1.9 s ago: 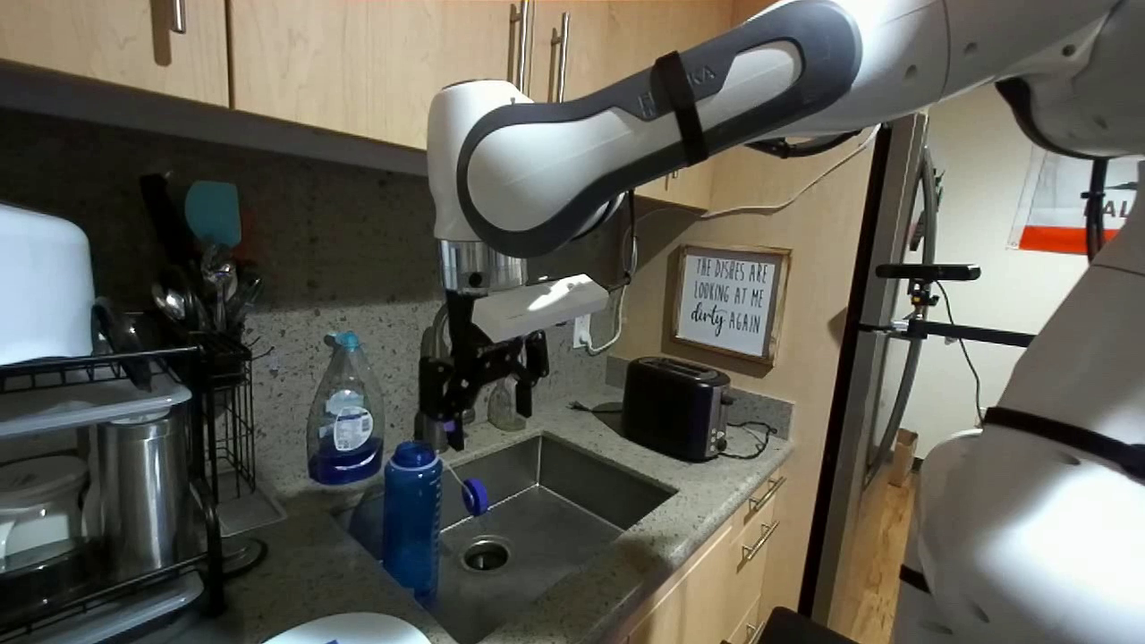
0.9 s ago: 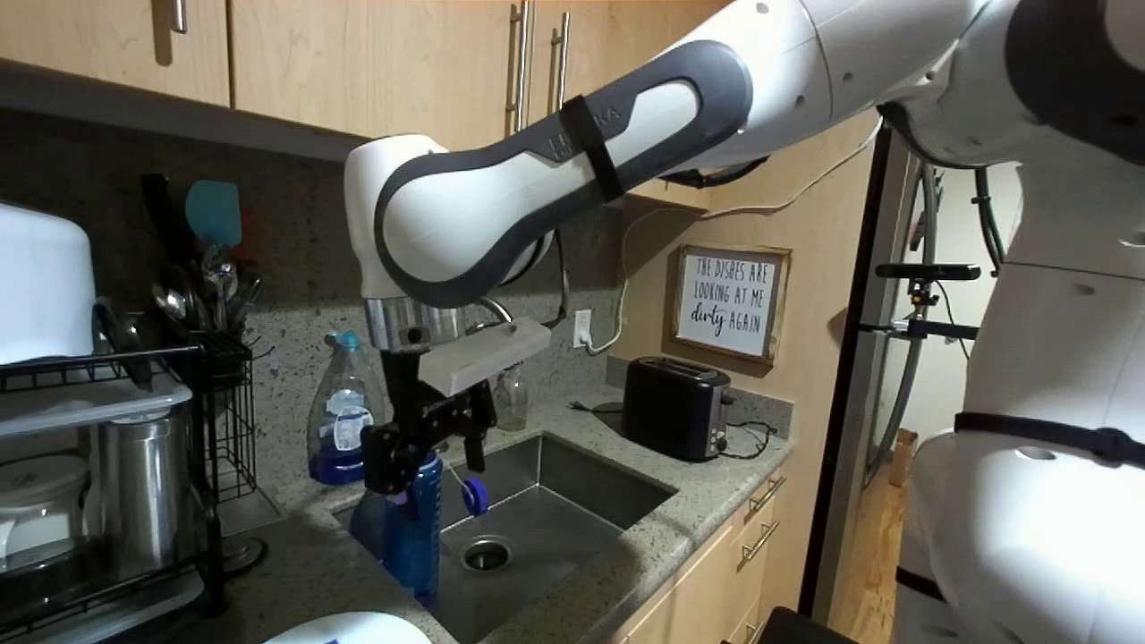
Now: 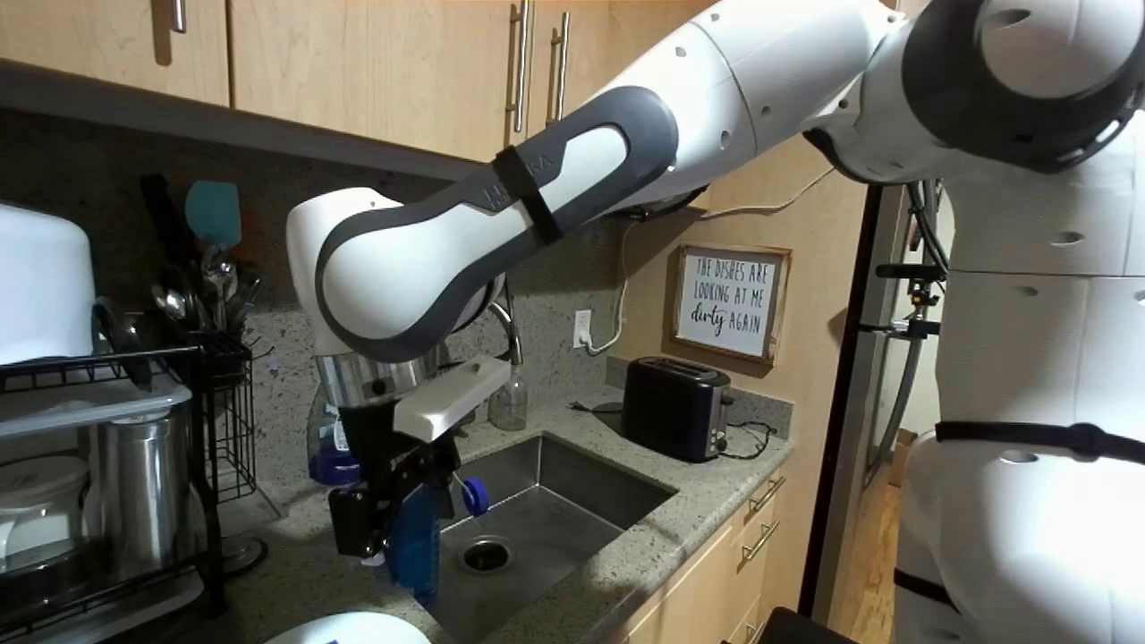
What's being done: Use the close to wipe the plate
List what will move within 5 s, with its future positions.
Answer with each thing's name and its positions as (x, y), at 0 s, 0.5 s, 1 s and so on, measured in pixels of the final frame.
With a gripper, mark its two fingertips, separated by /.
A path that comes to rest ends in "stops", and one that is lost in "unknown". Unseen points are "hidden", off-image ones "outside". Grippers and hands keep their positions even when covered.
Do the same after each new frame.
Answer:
gripper: (442, 517)/(390, 574) (396, 592)/outside (374, 618)/outside (374, 622)/outside outside outside outside outside outside outside outside

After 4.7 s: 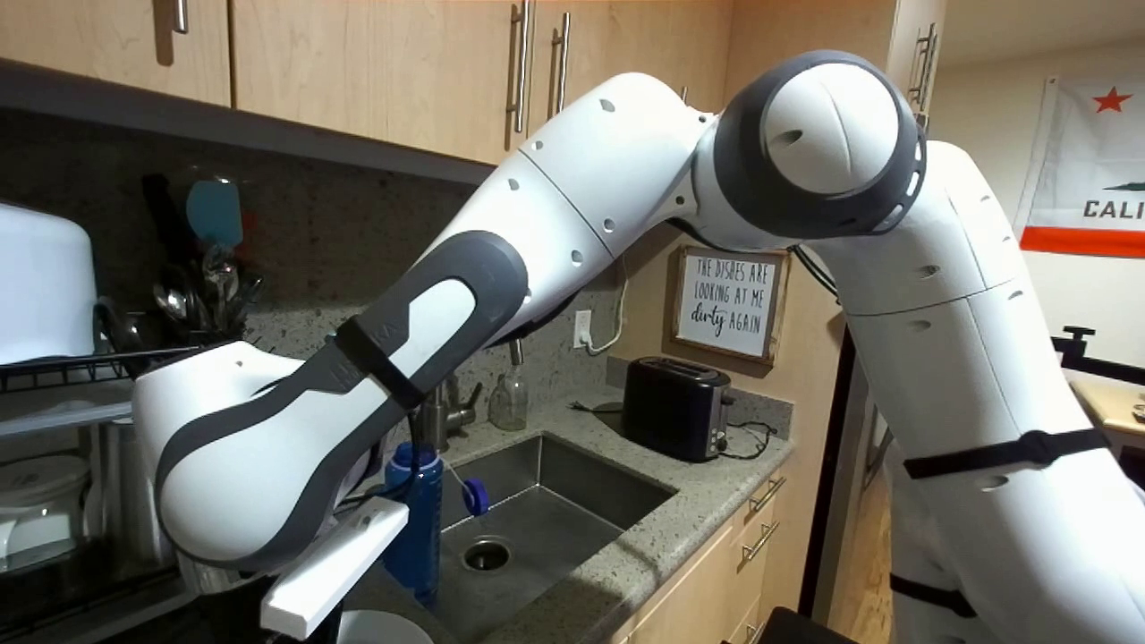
white plate: (352, 633) (352, 633) (352, 633) (352, 633) (352, 633) (352, 633) (356, 633) (368, 632) (381, 632) stops

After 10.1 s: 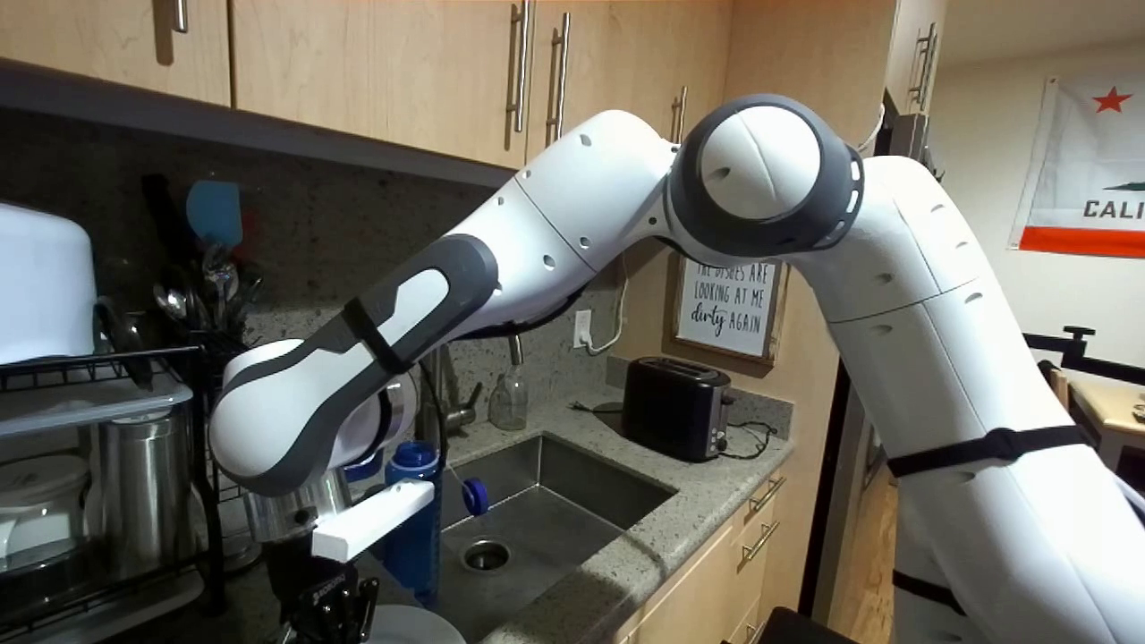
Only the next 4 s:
gripper: outside outside outside outside outside outside (421, 639)/outside (434, 596)/outside (454, 581)/outside

